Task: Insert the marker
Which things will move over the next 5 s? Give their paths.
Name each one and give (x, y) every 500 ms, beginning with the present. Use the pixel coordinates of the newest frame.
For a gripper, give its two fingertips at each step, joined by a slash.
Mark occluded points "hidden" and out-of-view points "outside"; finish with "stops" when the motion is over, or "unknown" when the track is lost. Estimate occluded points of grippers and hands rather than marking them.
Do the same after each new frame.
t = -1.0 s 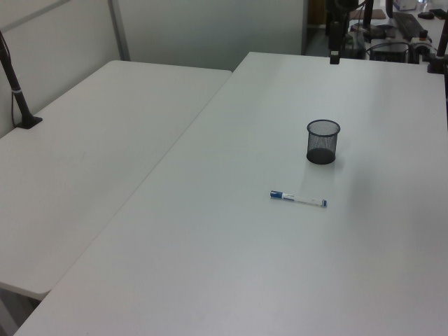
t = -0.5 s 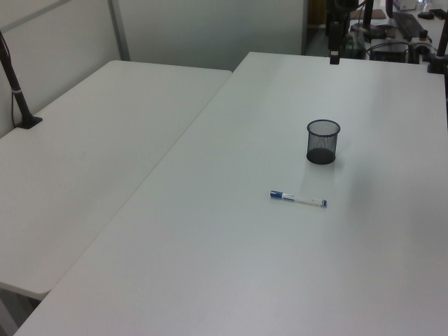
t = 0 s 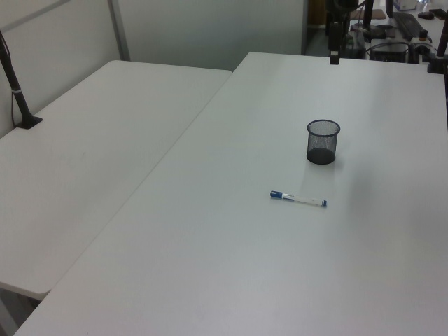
blue and white marker: (298, 199) (298, 199) (298, 199) (298, 199) (298, 199) (298, 199) (295, 192) (287, 172) (291, 120) (312, 99) (319, 106)
gripper: (340, 50)/(334, 64) (339, 52)/(333, 66) (336, 58)/(330, 73) (321, 94)/(318, 111) (301, 141)/(294, 160) (291, 172)/(284, 188) (284, 195)/(281, 201) (274, 179)/(272, 183) (274, 115)/(271, 117) (304, 85)/(301, 87) (308, 98)/(306, 100)

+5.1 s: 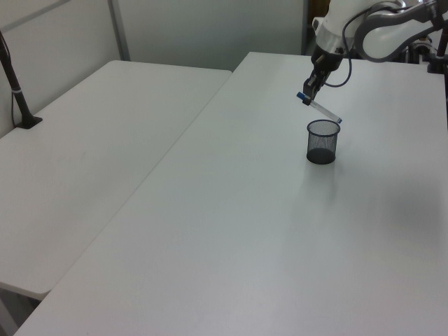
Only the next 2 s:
blue and white marker: (319, 108) (319, 135) stops
gripper: (308, 100)/(306, 103) (309, 103)/(301, 111) (305, 98)/(291, 113) (322, 70)/(311, 86) (335, 49)/(328, 65)

